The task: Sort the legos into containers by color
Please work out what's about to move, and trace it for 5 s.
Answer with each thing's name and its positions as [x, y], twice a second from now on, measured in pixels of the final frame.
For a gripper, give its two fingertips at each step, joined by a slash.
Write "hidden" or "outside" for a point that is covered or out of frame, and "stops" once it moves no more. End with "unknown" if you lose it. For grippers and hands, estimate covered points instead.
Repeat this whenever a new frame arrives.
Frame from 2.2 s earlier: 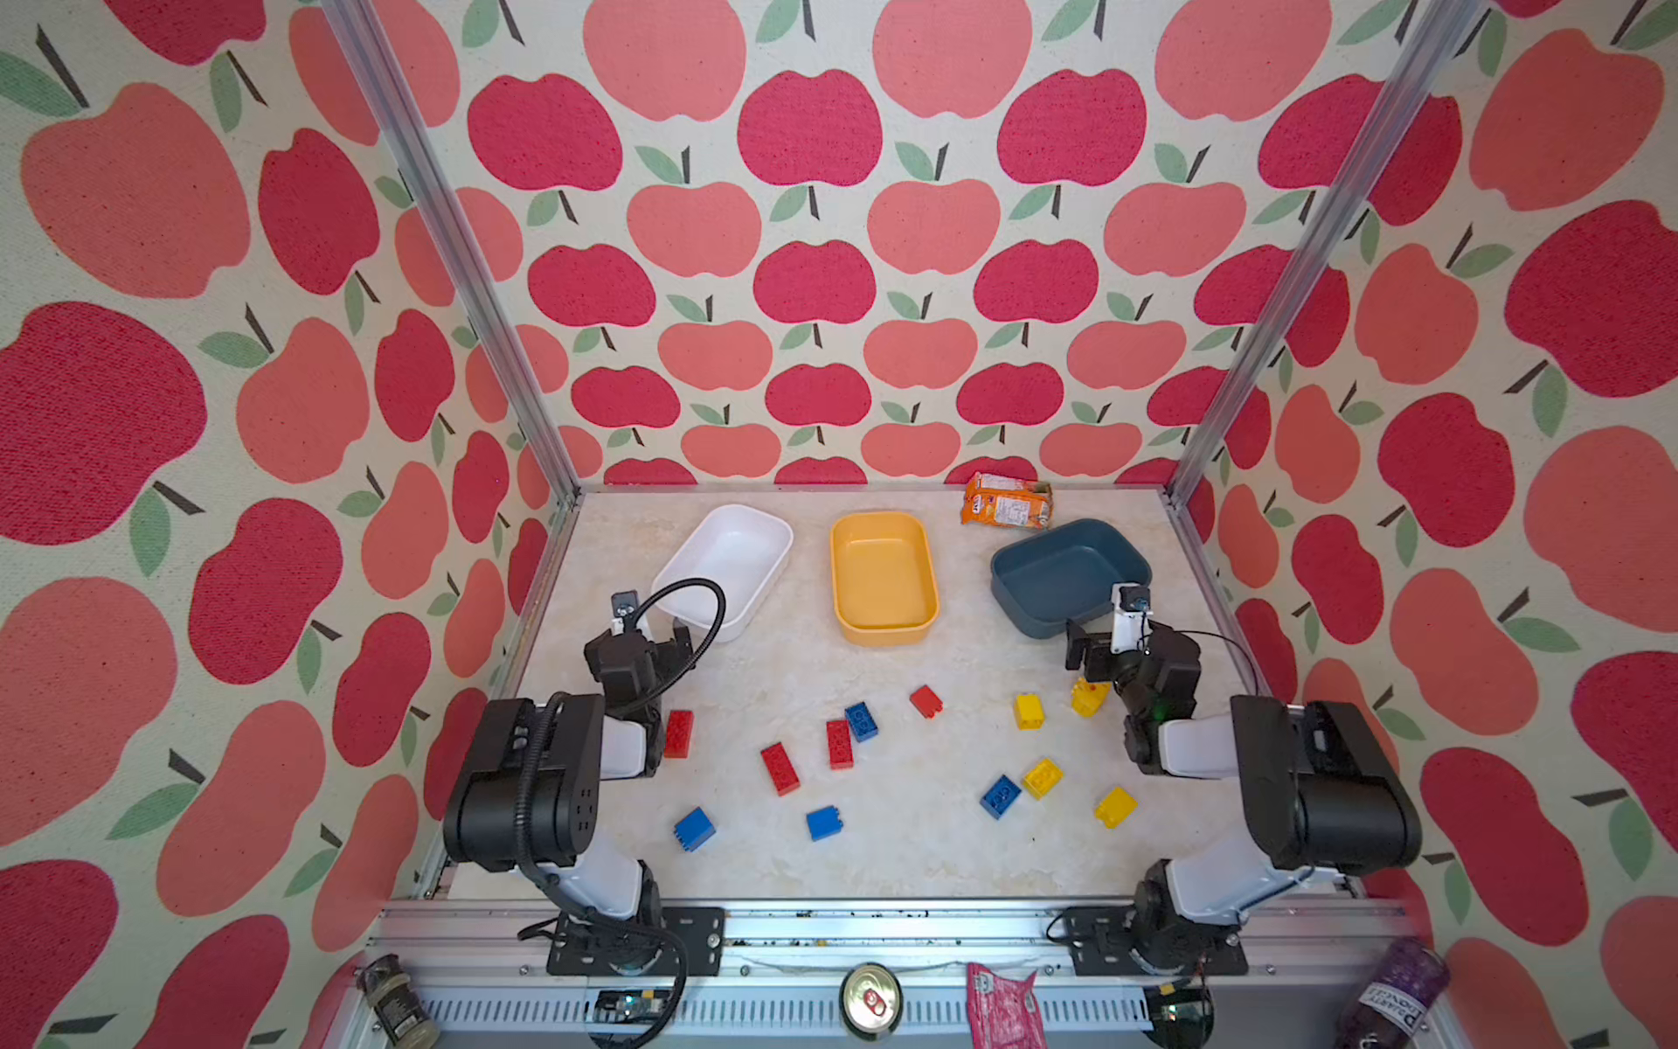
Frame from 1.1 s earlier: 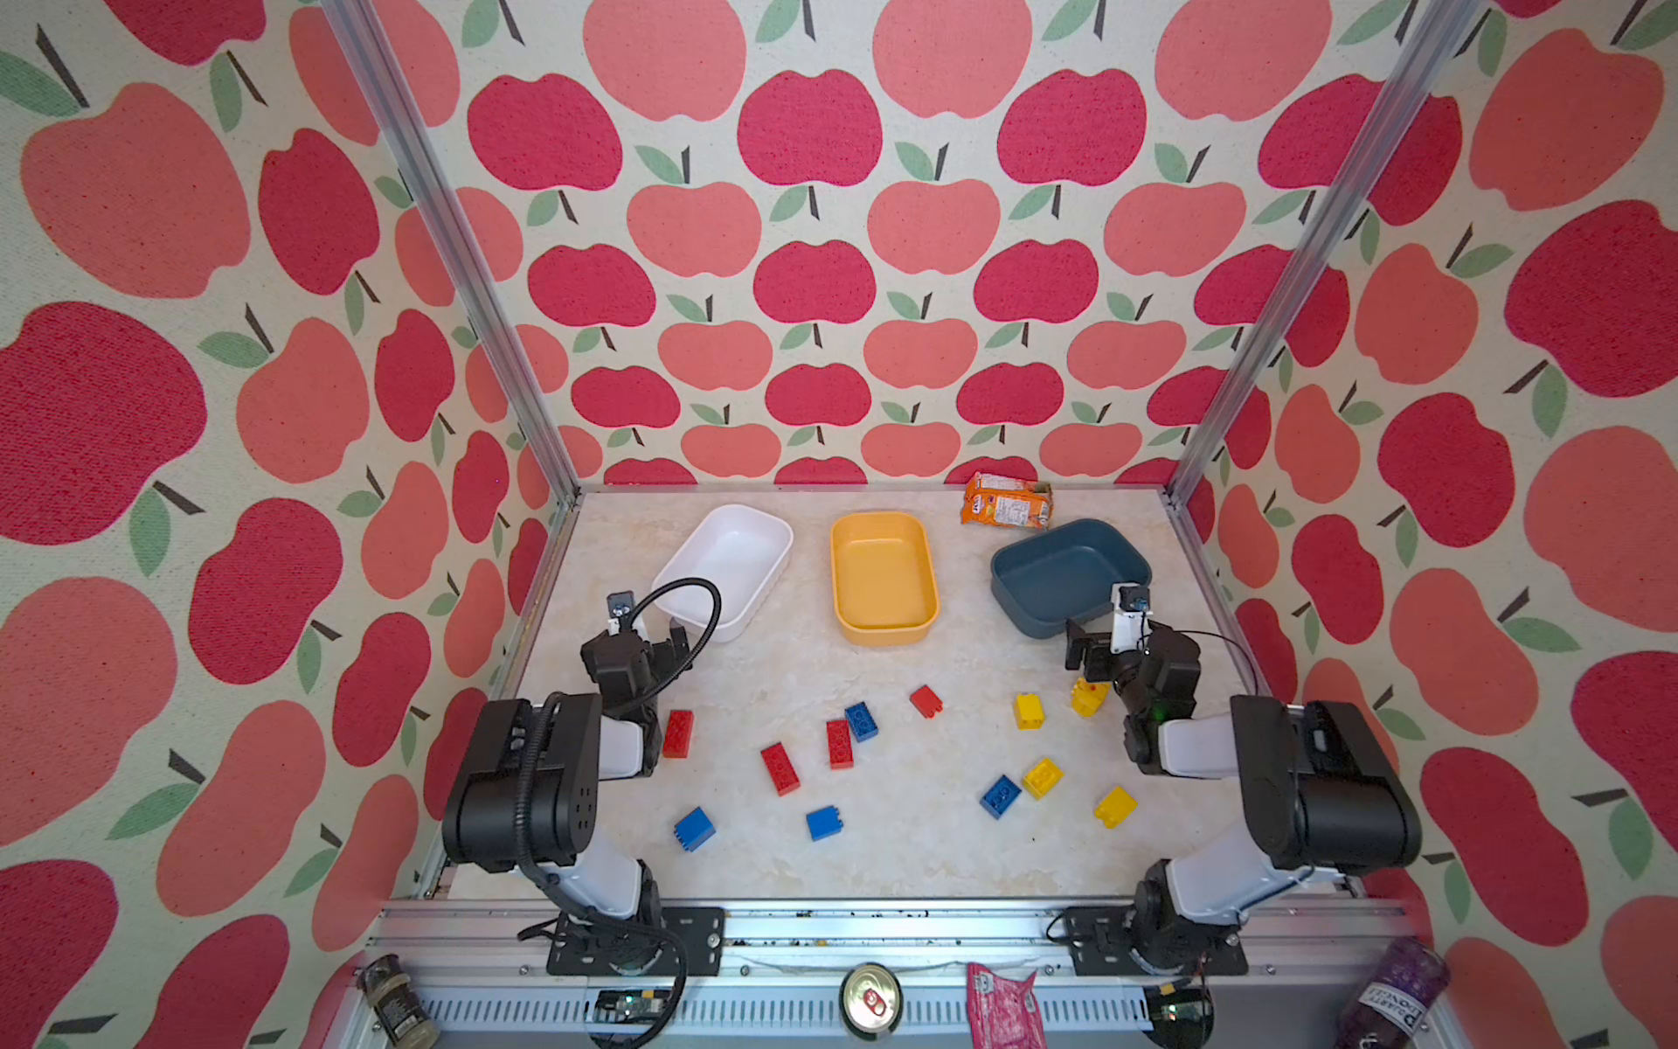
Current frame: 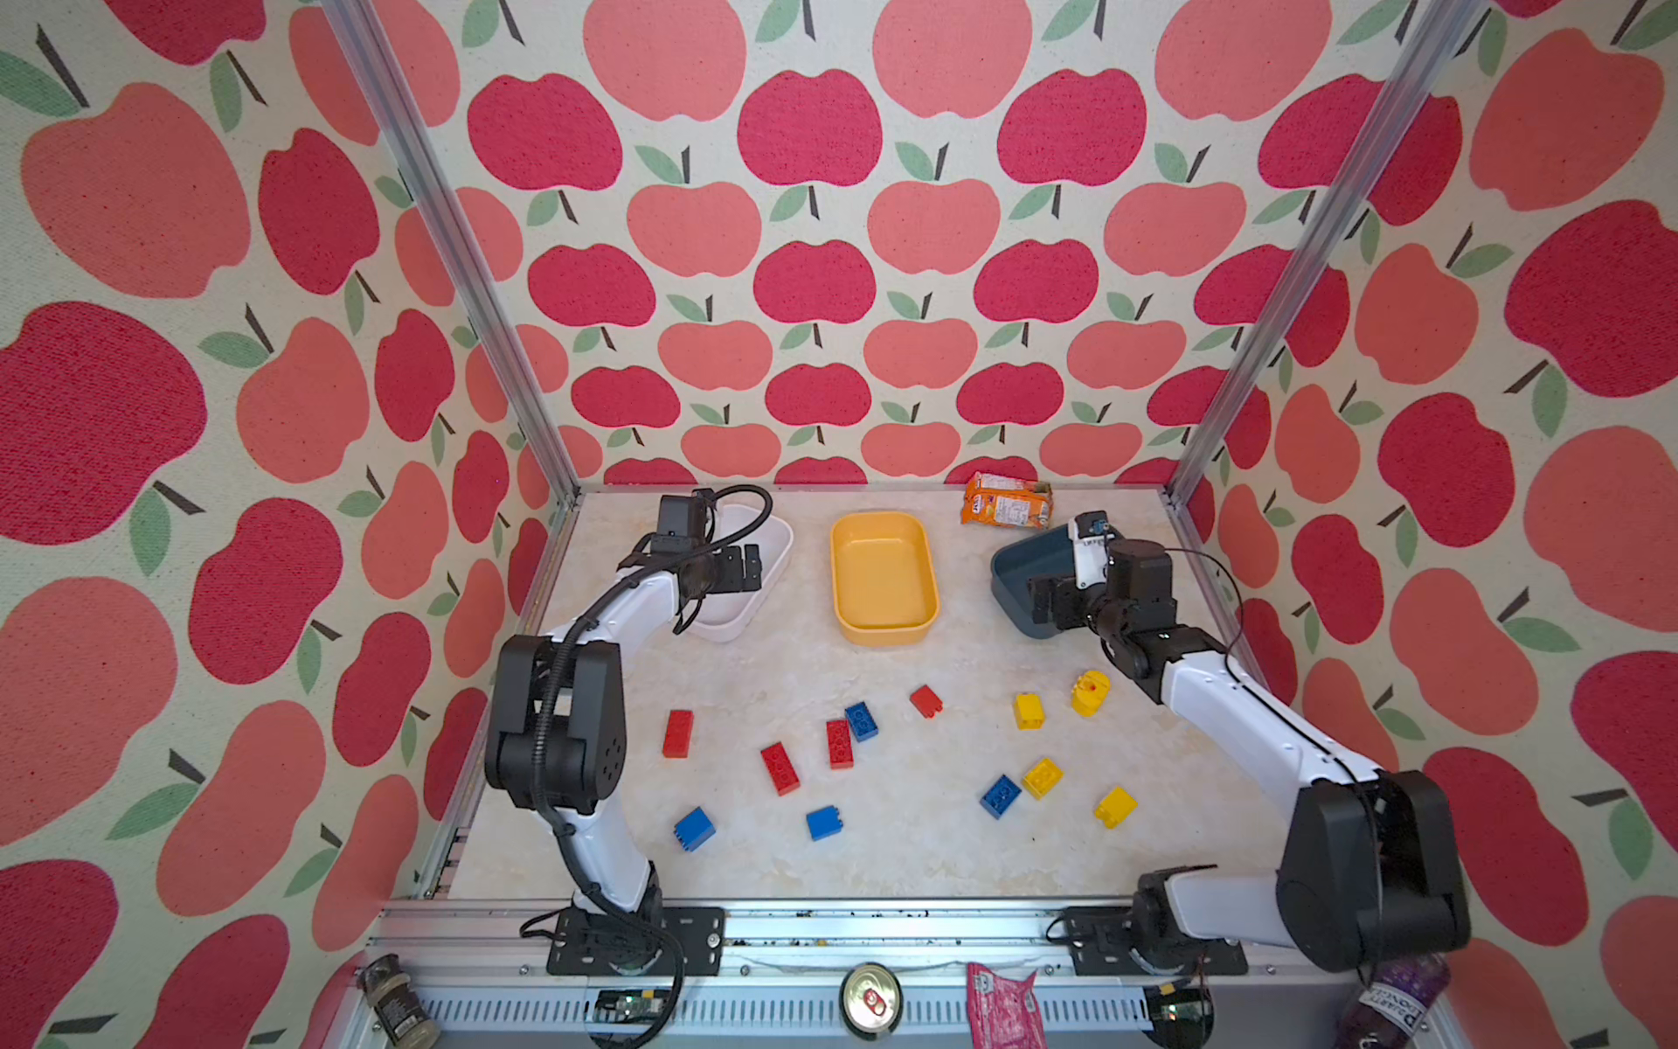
white plastic tray: [721, 572] [724, 574] [726, 577] [737, 593] [750, 609] [763, 621] stops
left gripper: [758, 548]/[758, 582] [776, 561]/[779, 594] [794, 574]/[800, 606] [819, 584]/[824, 617] [837, 604]/[840, 636] [846, 609]/[852, 644] [824, 569]/[833, 605] [780, 554]/[797, 588] [769, 550]/[790, 584] stops
right gripper: [1033, 616]/[1033, 585] [1026, 619]/[1026, 586] [1020, 622]/[1020, 587] [1020, 622]/[1020, 588] [1018, 625]/[1017, 591] [996, 624]/[992, 587] [938, 598]/[933, 566] [924, 588]/[934, 566] [924, 586]/[935, 574] [922, 590]/[932, 579] [917, 600]/[928, 590]

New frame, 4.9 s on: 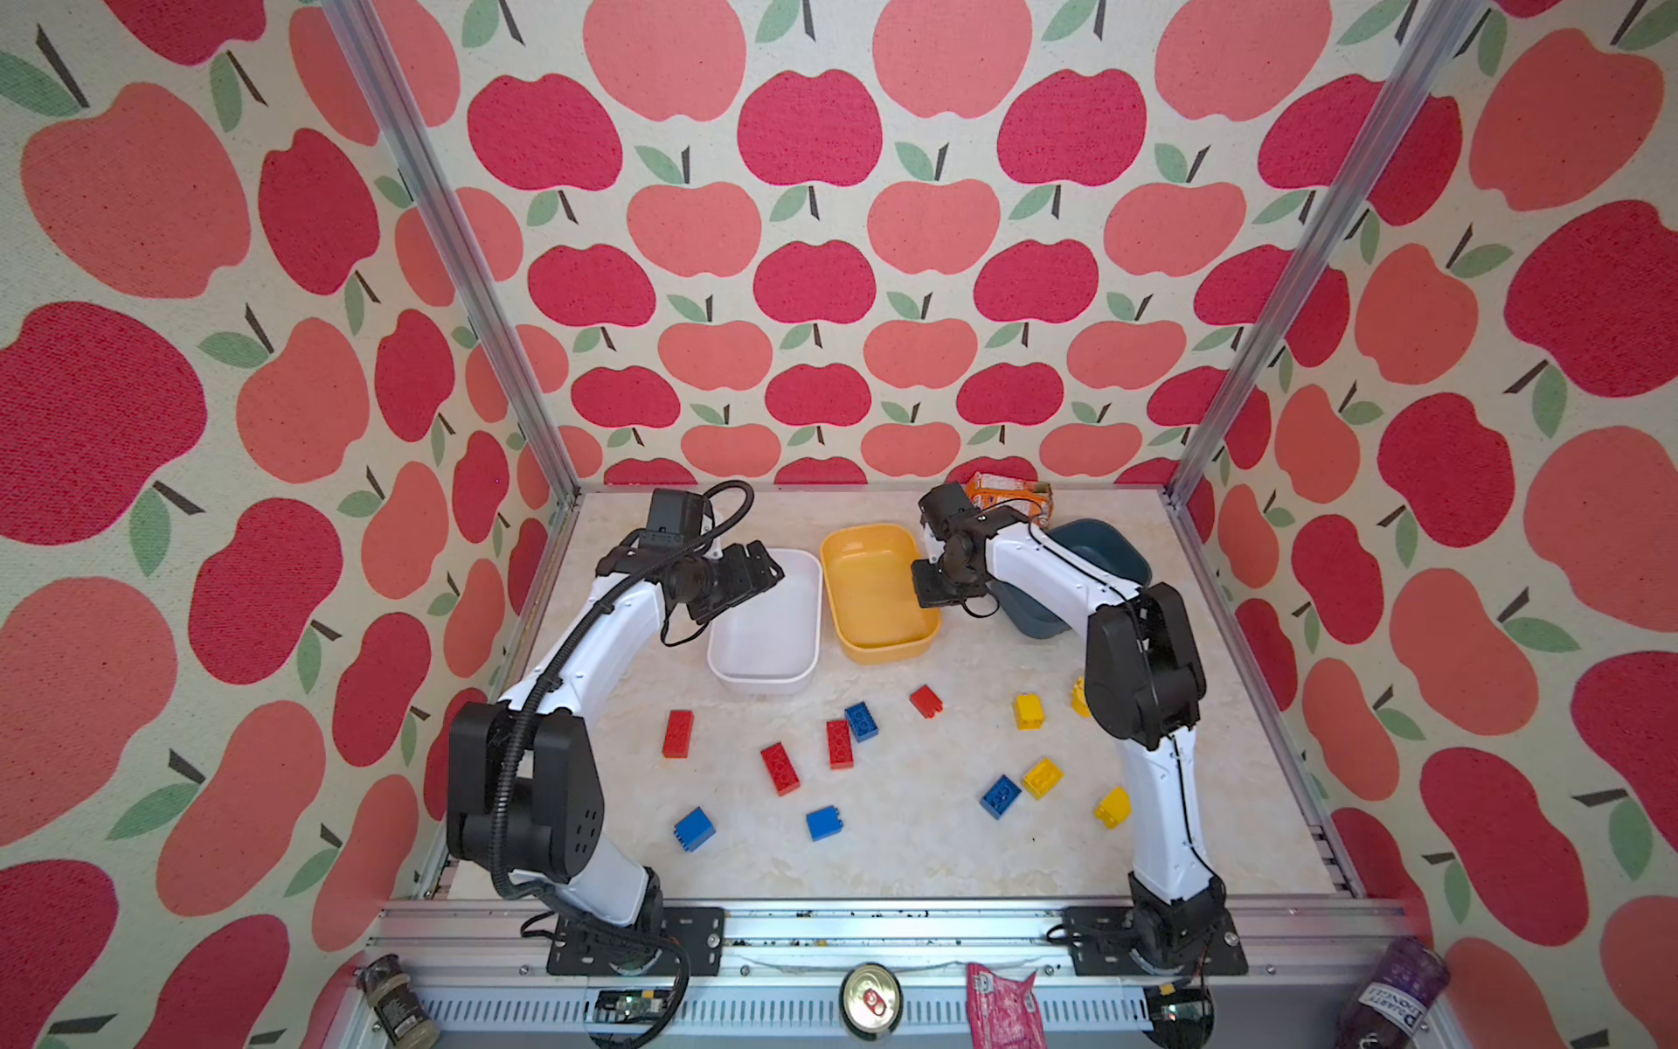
dark teal plastic tray: [1070, 577] [1070, 577] [1070, 577] [1070, 577] [1070, 577] [1070, 577] [1069, 577] [1066, 579] [1053, 586] [1024, 594] [1006, 607]
right gripper: [918, 598]/[928, 587] [915, 608]/[926, 598] [912, 617]/[924, 609] [921, 621]/[934, 612] [977, 607]/[990, 592] [1033, 593]/[1046, 571] [1075, 591]/[1090, 570] [1091, 597]/[1103, 591] [1082, 599]/[1092, 594] [1060, 594]/[1071, 589] [1042, 593]/[1053, 588]

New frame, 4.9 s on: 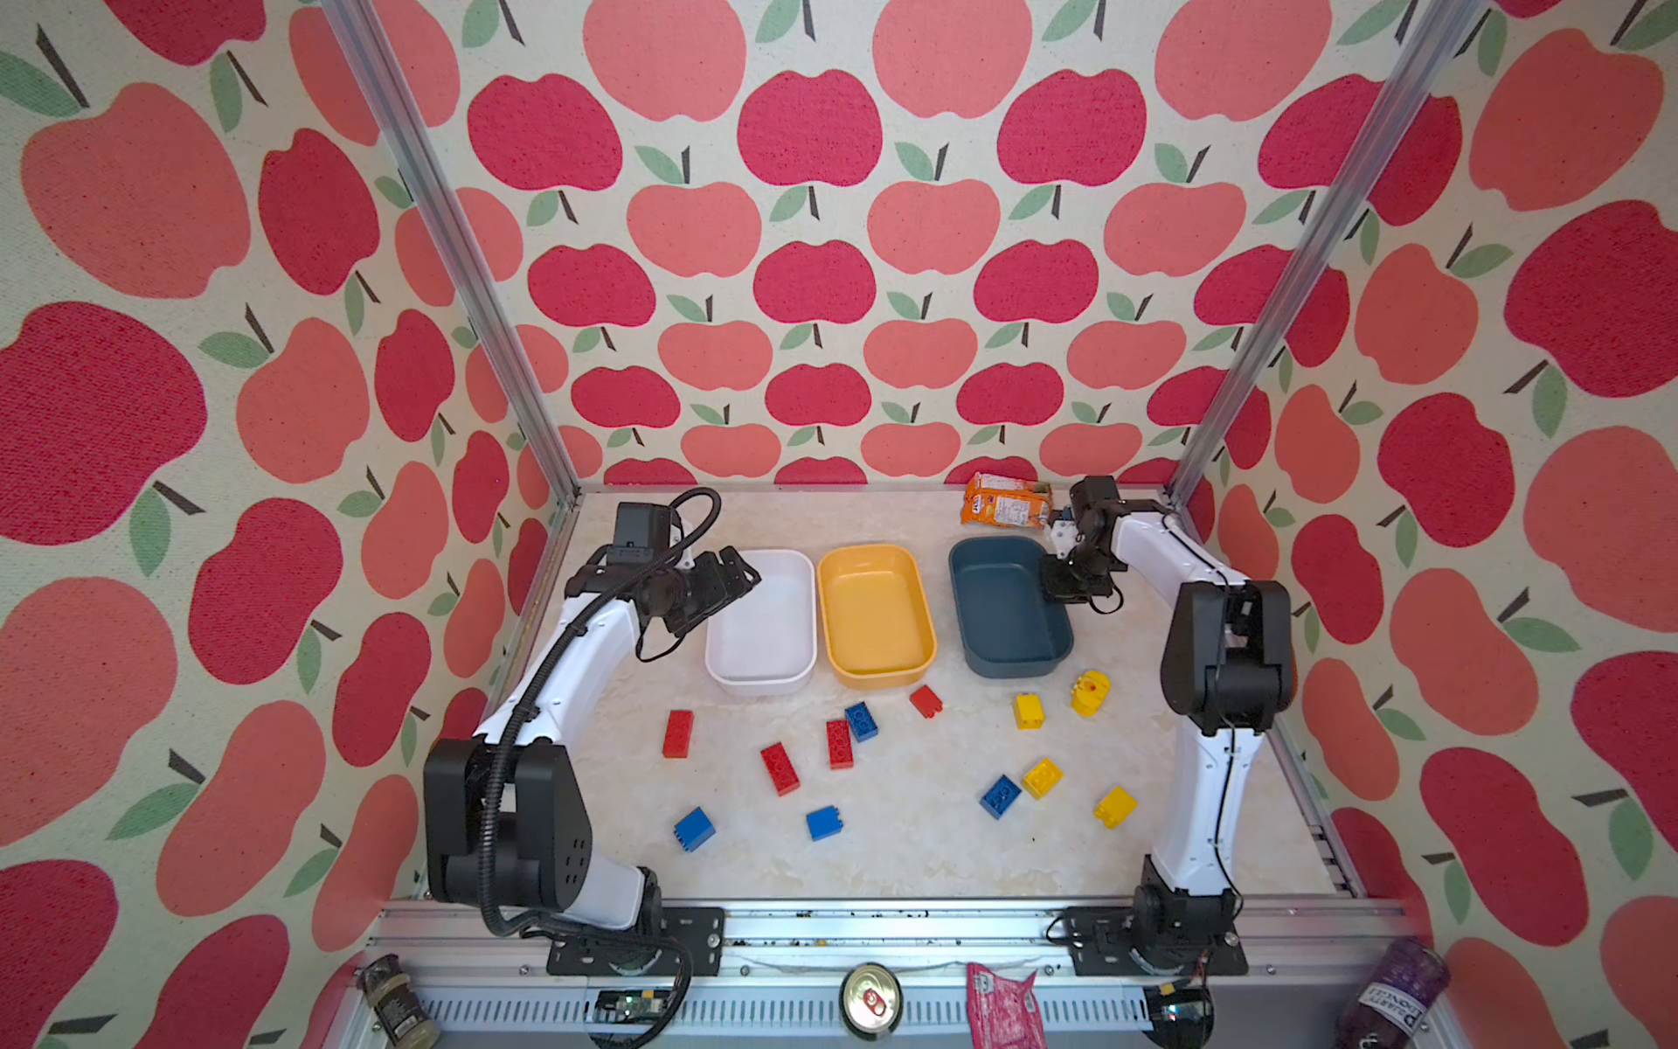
dark teal plastic tray: [1009, 606] [991, 611] [981, 611] stops
rounded yellow lego with printed mark: [1088, 692] [1088, 692] [1088, 692] [1088, 692] [1088, 692] [1088, 692] [1088, 692] [1088, 692] [1090, 678] [1036, 617] [995, 607]
left gripper: [731, 548]/[758, 580] [731, 548]/[758, 580] [731, 551]/[758, 580] [730, 551]/[758, 580] [729, 549]/[758, 579] [729, 545]/[758, 577] [729, 545]/[758, 577] [727, 551]/[756, 582] [722, 560]/[749, 591] [723, 574]/[751, 605] [724, 598]/[752, 629]
right gripper: [1046, 593]/[1057, 587] [1028, 595]/[1038, 590] [1015, 601]/[1025, 595] [1010, 605]/[1022, 597] [1016, 604]/[1029, 585] [1039, 603]/[1053, 573] [1055, 641]/[1086, 644] [1070, 674]/[1105, 689] [1077, 667]/[1108, 677] [1025, 607]/[1052, 615] [983, 599]/[1011, 605]

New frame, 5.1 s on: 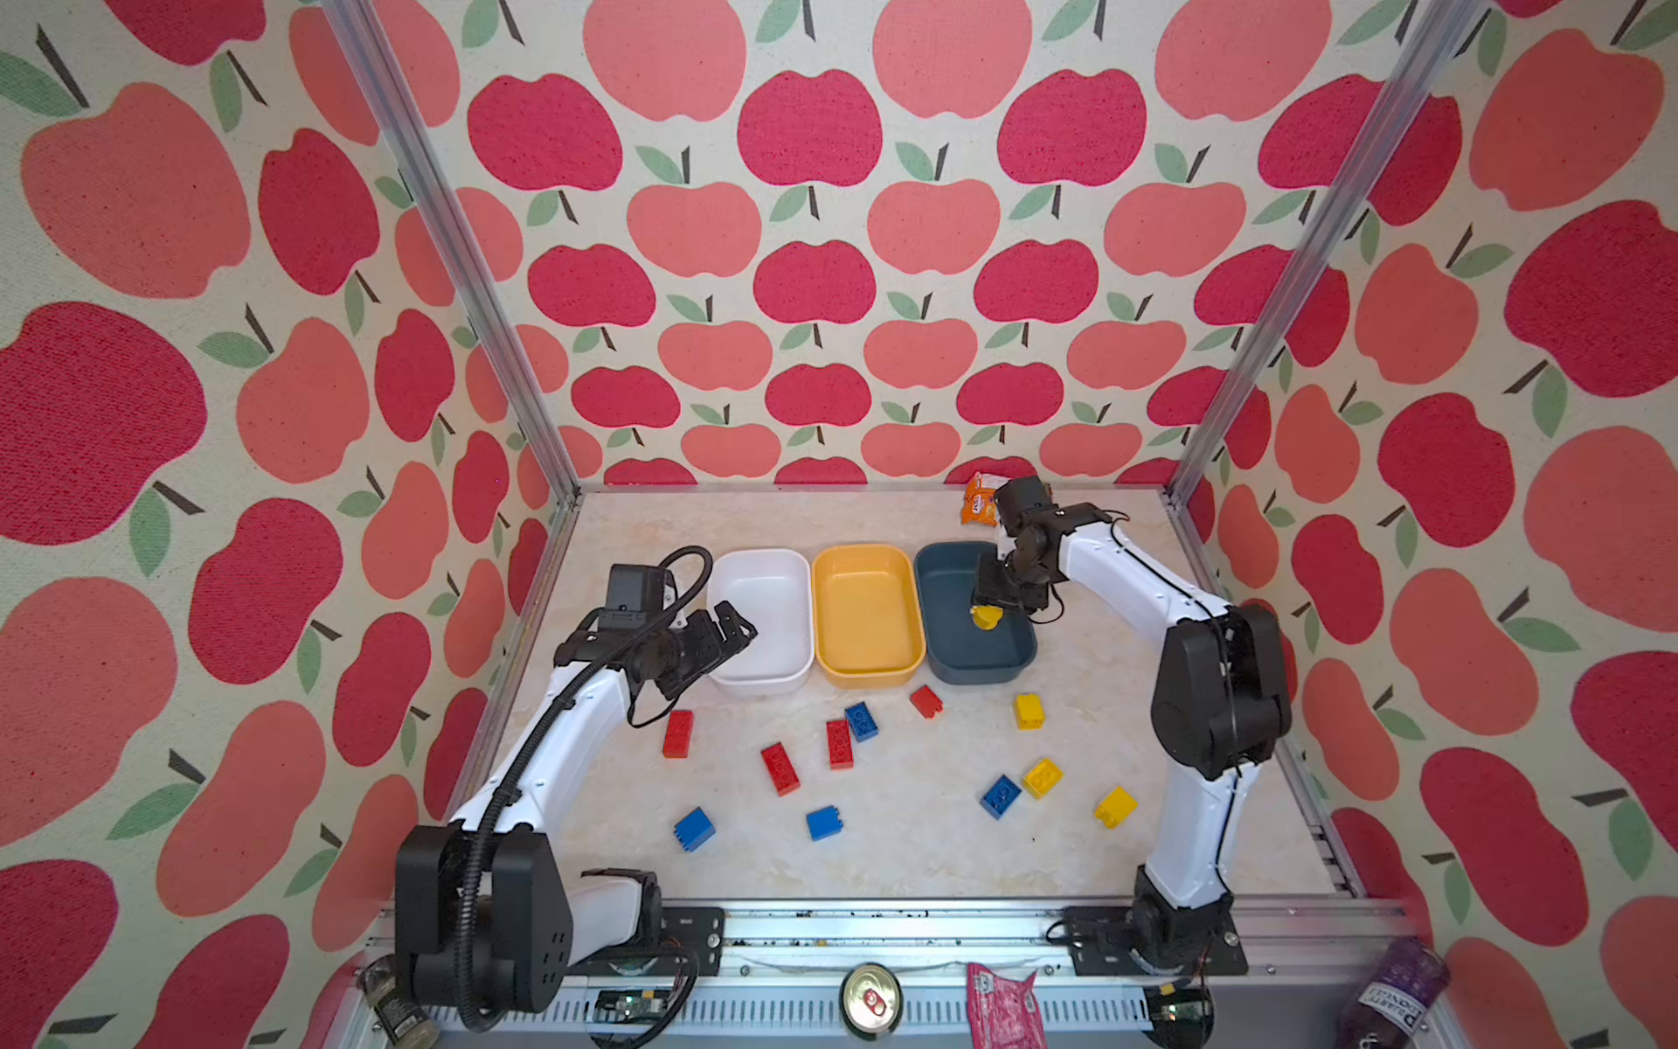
left gripper: [724, 603]/[752, 635] [715, 607]/[745, 636] [707, 628]/[732, 661] [690, 665]/[711, 696] [667, 711]/[702, 714] [661, 728]/[702, 722] [663, 730]/[700, 725] [676, 717]/[707, 712] [701, 681]/[730, 675] [727, 644]/[754, 639] [744, 634]/[772, 629]
right gripper: [975, 601]/[1004, 606] [964, 614]/[998, 617] [963, 606]/[1006, 606] [978, 608]/[1003, 585] [993, 621]/[1008, 587] [1010, 626]/[1023, 591] [1012, 632]/[1025, 595] [1009, 636]/[1023, 600] [1008, 640]/[1024, 604] stops

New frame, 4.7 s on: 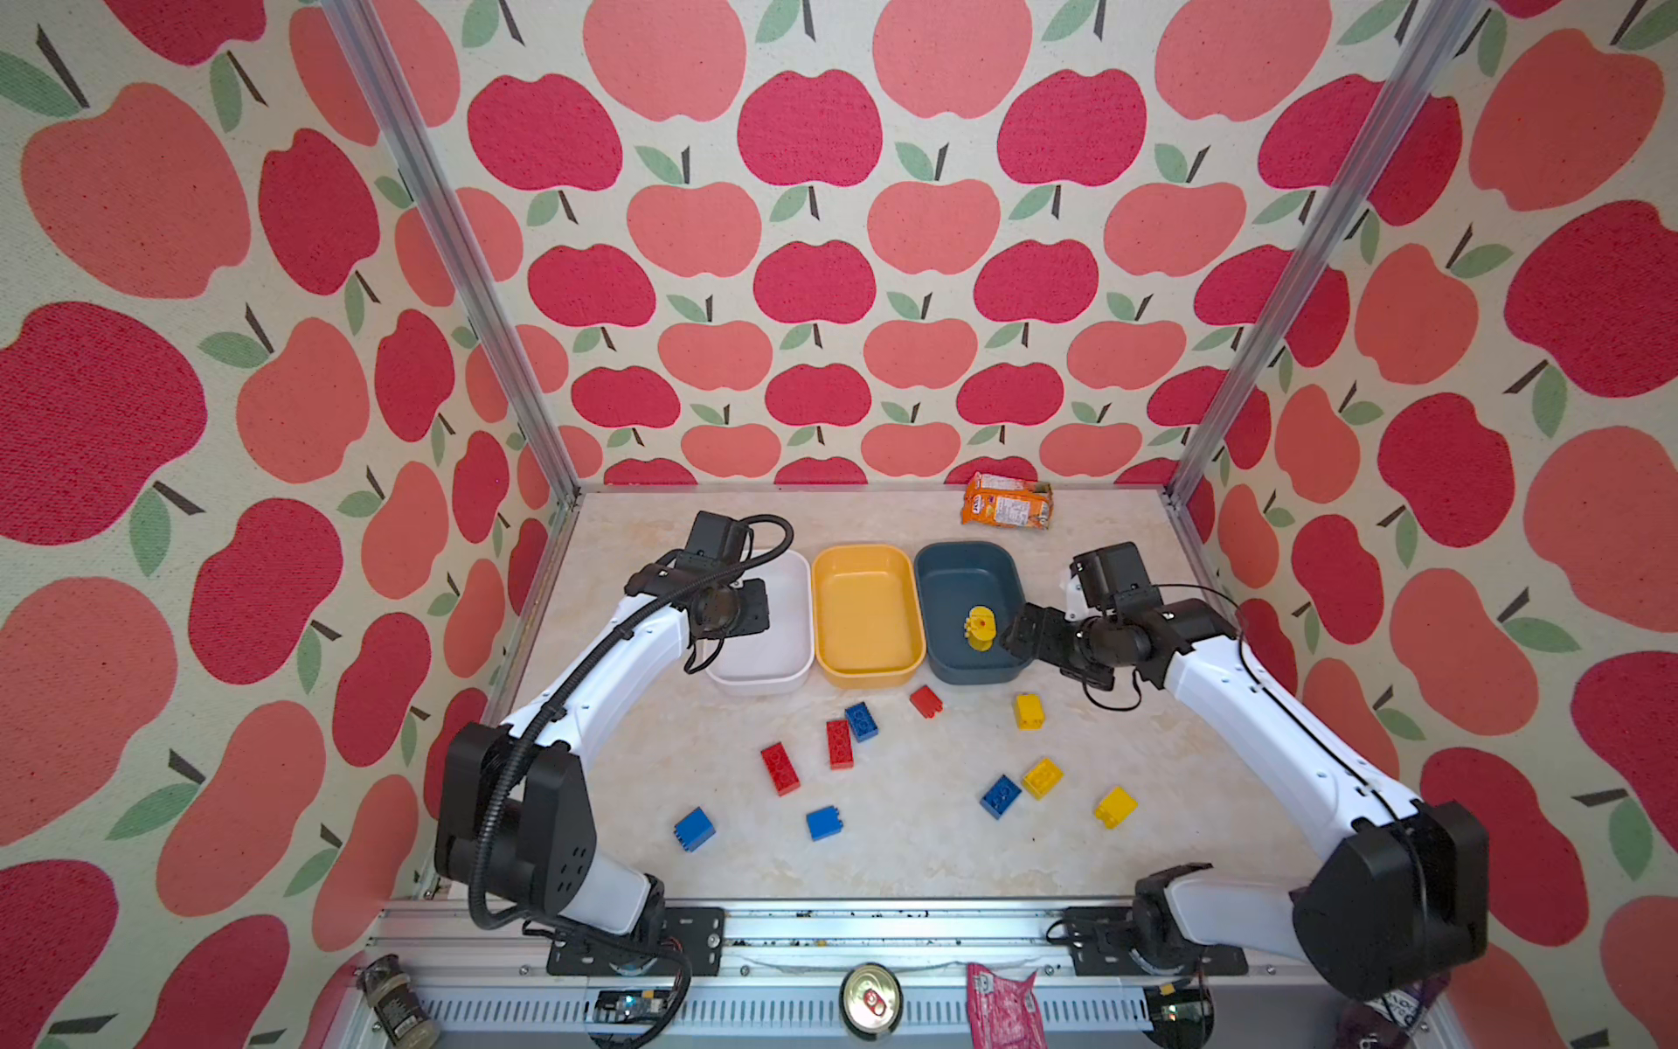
square yellow lego brick: [1028, 711] [1028, 711] [1028, 711] [1028, 711] [1028, 711] [1028, 711] hidden hidden hidden hidden [961, 632]
left gripper: [737, 629]/[763, 624] [749, 638]/[777, 632] [749, 640]/[785, 635] [763, 597]/[785, 621] [761, 584]/[778, 623] [745, 601]/[768, 637] [737, 603]/[763, 640] [734, 601]/[760, 637] [742, 601]/[768, 635] [740, 610]/[767, 644] [738, 622]/[765, 656]
right gripper: [1007, 645]/[1025, 611] [1005, 655]/[1025, 619] [1006, 666]/[1027, 629] [1009, 692]/[1024, 654] [1010, 711]/[1020, 672] [1012, 721]/[1015, 682] [1017, 721]/[1017, 690] [1017, 721]/[1017, 690] [1028, 708]/[1028, 674] [984, 662]/[987, 633] [954, 639]/[958, 612]

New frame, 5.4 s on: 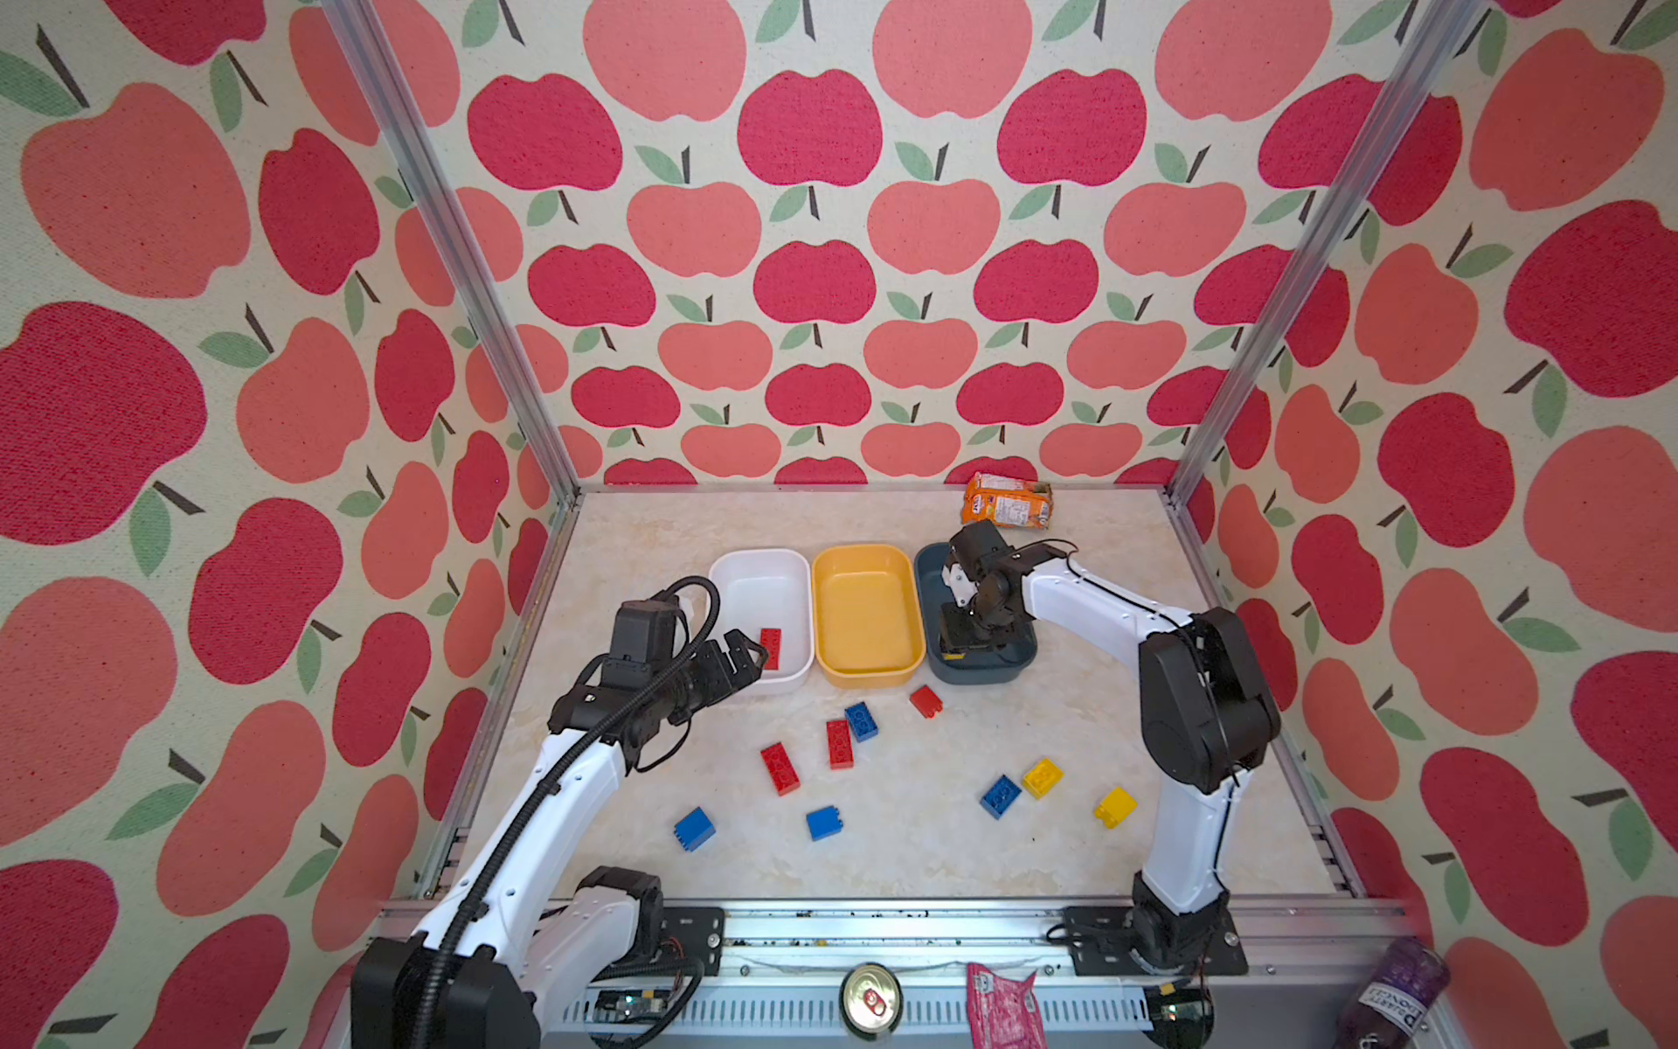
blue lego brick: [695, 829] [695, 829] [695, 829] [695, 829] [695, 829] [695, 828] [695, 826] hidden hidden [885, 624] [889, 635]
left gripper: [737, 632]/[763, 669] [717, 687]/[755, 697] [693, 755]/[744, 733] [669, 823]/[734, 768] [666, 849]/[730, 795] [669, 851]/[727, 803] [696, 803]/[740, 770] [767, 695]/[805, 673] [829, 648]/[867, 635] [860, 628]/[903, 620] [849, 635]/[907, 624]
right gripper: [949, 648]/[949, 619] [950, 652]/[950, 613] [951, 654]/[953, 612] [952, 656]/[957, 611] [960, 662]/[968, 618] [971, 673]/[982, 628] [979, 682]/[992, 638] [988, 690]/[1003, 648] [1002, 695]/[1019, 653] [1013, 698]/[1031, 656] [1015, 700]/[1033, 658]

